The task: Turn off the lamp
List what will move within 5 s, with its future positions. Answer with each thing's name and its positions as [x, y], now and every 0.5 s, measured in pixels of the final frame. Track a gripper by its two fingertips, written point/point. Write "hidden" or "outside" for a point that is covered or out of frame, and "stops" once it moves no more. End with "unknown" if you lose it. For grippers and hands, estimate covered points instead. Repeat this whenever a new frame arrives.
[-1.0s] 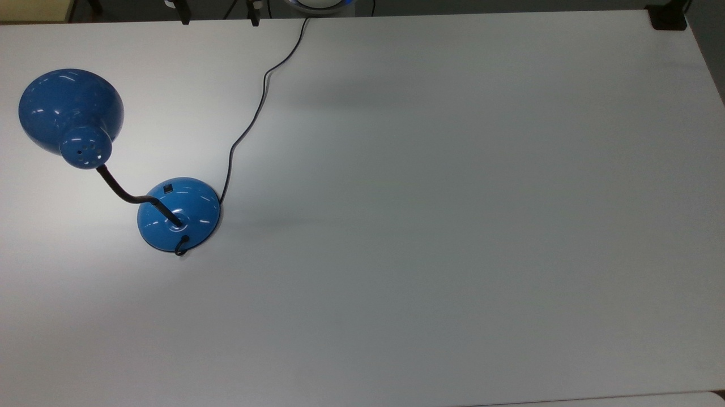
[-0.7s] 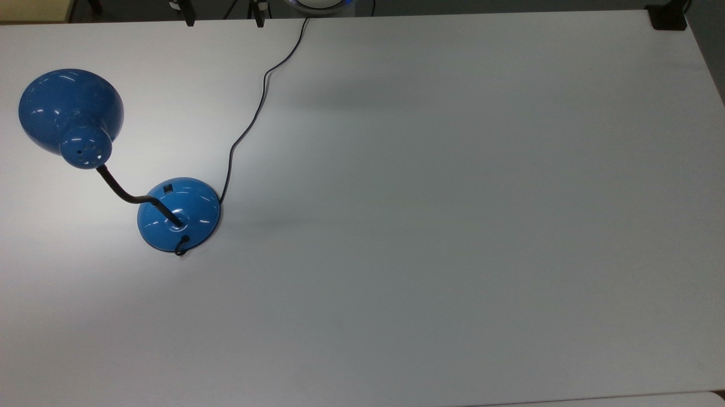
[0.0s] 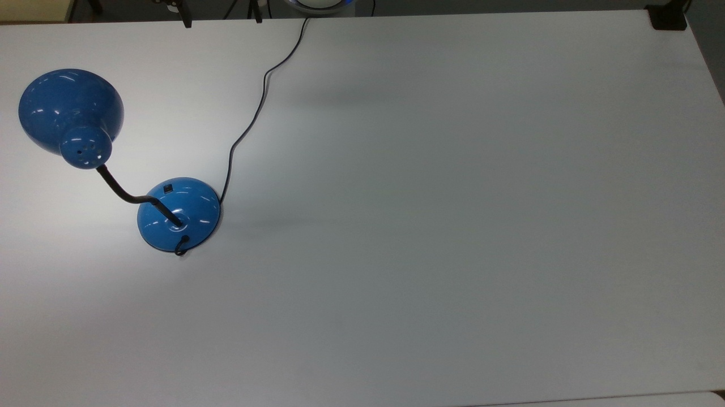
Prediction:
gripper: [191, 23]/[254, 18] [179, 29]/[234, 15] [189, 72]/[203, 69] [183, 126]/[183, 125] [166, 158]/[167, 158] [161, 172]/[161, 172] [160, 185]/[161, 185] [160, 187]/[161, 187] [169, 161]/[170, 161] [160, 98]/[181, 93] [162, 58]/[218, 49]

